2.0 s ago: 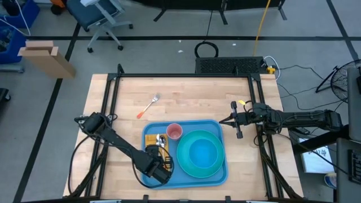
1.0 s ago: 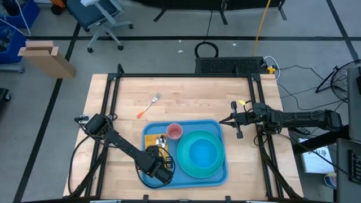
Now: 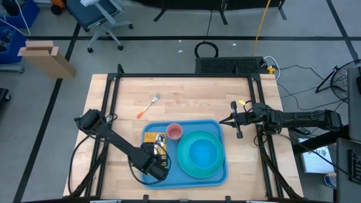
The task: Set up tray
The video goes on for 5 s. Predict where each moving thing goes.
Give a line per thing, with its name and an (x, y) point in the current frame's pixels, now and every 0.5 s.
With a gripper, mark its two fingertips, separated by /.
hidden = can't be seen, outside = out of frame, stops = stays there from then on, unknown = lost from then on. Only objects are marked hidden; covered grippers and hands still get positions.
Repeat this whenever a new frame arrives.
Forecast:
orange-handled fork: (148, 106) (148, 106) (148, 106) (148, 106) (148, 106) (148, 106) (148, 106) (147, 101) (152, 123) (157, 144) (157, 151)
robot's left gripper: (147, 160)/(156, 160) (142, 132)/(150, 136) (134, 103)/(140, 110) (136, 102)/(142, 108) (145, 102)/(150, 108) (148, 102)/(152, 108) (150, 106)/(150, 106) (150, 99)/(150, 99) (149, 116)/(149, 116) (163, 143)/(163, 143) (155, 147)/(155, 148)

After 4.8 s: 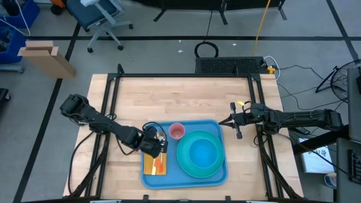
orange-handled fork: (159, 149) (154, 153) (152, 154) stops
robot's left gripper: (160, 146)/(161, 146) (154, 149)/(154, 149) (151, 151)/(151, 151) (150, 152)/(152, 152) (148, 152)/(153, 153) (156, 131)/(160, 133) (157, 125)/(157, 126) stops
robot's right gripper: (219, 123)/(219, 123) (219, 123)/(219, 123) (219, 123)/(219, 123) (219, 123)/(219, 123) (219, 123)/(219, 123) (219, 123)/(219, 123) (208, 123)/(208, 123) (195, 126)/(195, 126) (189, 125)/(189, 125) (185, 129)/(185, 129) (184, 129)/(184, 129)

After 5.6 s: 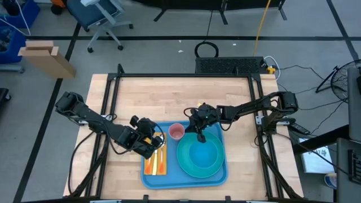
pink cup: (177, 131) (176, 132) (176, 132) (175, 132) (175, 132) (176, 132) (177, 132) (176, 137) (175, 143) (174, 149) (173, 151)
robot's right gripper: (184, 132)/(184, 132) (183, 134)/(183, 134) (185, 134)/(185, 134) (191, 129)/(190, 128) (184, 146)/(180, 138) (179, 139)/(176, 132) (178, 142)/(176, 136) (177, 139)/(176, 139) (176, 147)/(176, 147) (176, 155)/(176, 155) (176, 157)/(176, 157)

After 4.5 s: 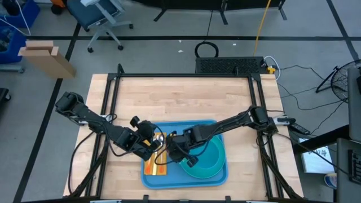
robot's left gripper: (156, 126)/(157, 127) (156, 126)/(157, 127) (156, 126)/(157, 127) (156, 127)/(157, 128) (157, 127)/(158, 128) (165, 146)/(165, 146) (159, 120)/(159, 120) (147, 120)/(147, 120) (147, 119)/(147, 119) (148, 120)/(148, 120) (149, 123)/(149, 123)
robot's right gripper: (176, 155)/(176, 155) (176, 157)/(176, 157) (178, 159)/(175, 156) (179, 161)/(174, 156) (176, 152)/(172, 147) (200, 134)/(199, 134) (221, 123)/(221, 123) (230, 122)/(230, 122) (227, 119)/(227, 119) (225, 115)/(225, 115) (223, 113)/(223, 113)

